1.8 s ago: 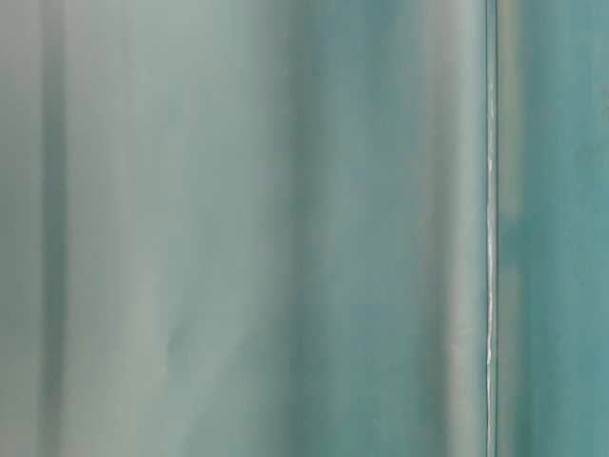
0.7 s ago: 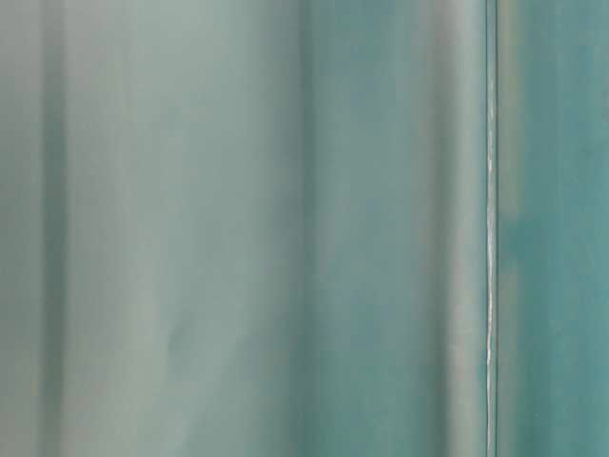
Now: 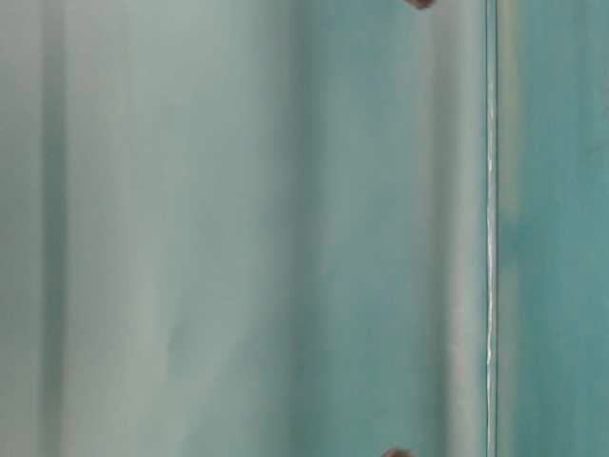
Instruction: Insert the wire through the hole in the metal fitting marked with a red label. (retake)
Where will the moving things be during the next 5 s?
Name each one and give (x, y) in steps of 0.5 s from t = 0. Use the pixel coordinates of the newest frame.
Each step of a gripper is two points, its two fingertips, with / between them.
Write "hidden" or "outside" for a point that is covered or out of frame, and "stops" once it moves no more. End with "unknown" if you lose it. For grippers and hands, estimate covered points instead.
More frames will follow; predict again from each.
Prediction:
thin white wire: hidden hidden hidden hidden hidden hidden hidden hidden hidden (503, 141) (497, 113)
left gripper: (401, 451)/(433, 455) (488, 402)/(523, 428) (511, 391)/(549, 417) (529, 382)/(570, 407) (528, 381)/(569, 405) (527, 381)/(568, 405) (527, 381)/(569, 404) (527, 381)/(569, 404) (526, 380)/(568, 403) (476, 371)/(509, 395) (444, 363)/(467, 389)
right gripper: (423, 6)/(453, 0) (512, 39)/(539, 14) (566, 68)/(578, 41) (607, 94)/(607, 66) (607, 104)/(607, 81) (607, 111)/(607, 93) (607, 114)/(607, 102) (607, 117)/(607, 110) (607, 123)/(607, 117) (518, 114)/(524, 108) (490, 85)/(499, 80)

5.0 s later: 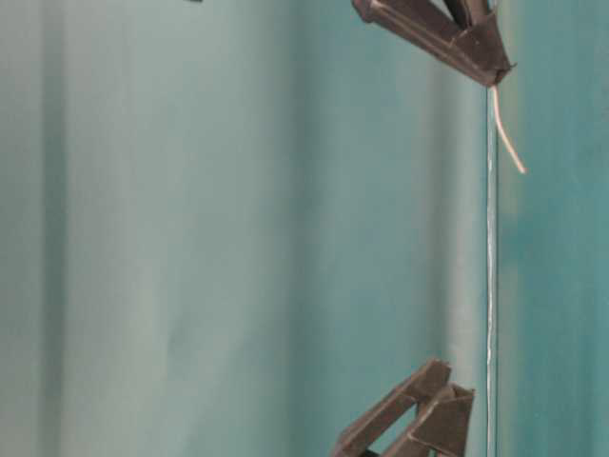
thin white wire: (497, 112) (523, 80) hidden hidden hidden hidden hidden hidden hidden hidden hidden
left gripper: (443, 363)/(466, 388) (502, 388)/(543, 436) (592, 374)/(607, 447) outside outside outside outside outside outside outside outside
right gripper: (490, 85)/(499, 80) (520, 47)/(529, 41) (607, 40)/(607, 34) outside outside outside outside outside outside outside outside

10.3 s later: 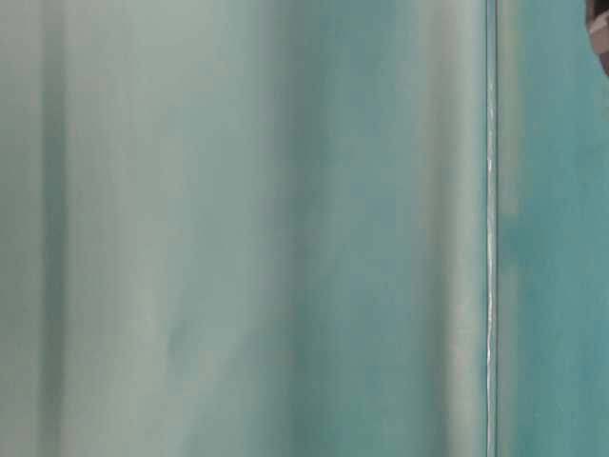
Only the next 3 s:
right gripper: outside outside outside outside (607, 183)/(607, 181) (557, 171)/(575, 172) (492, 157)/(533, 160)

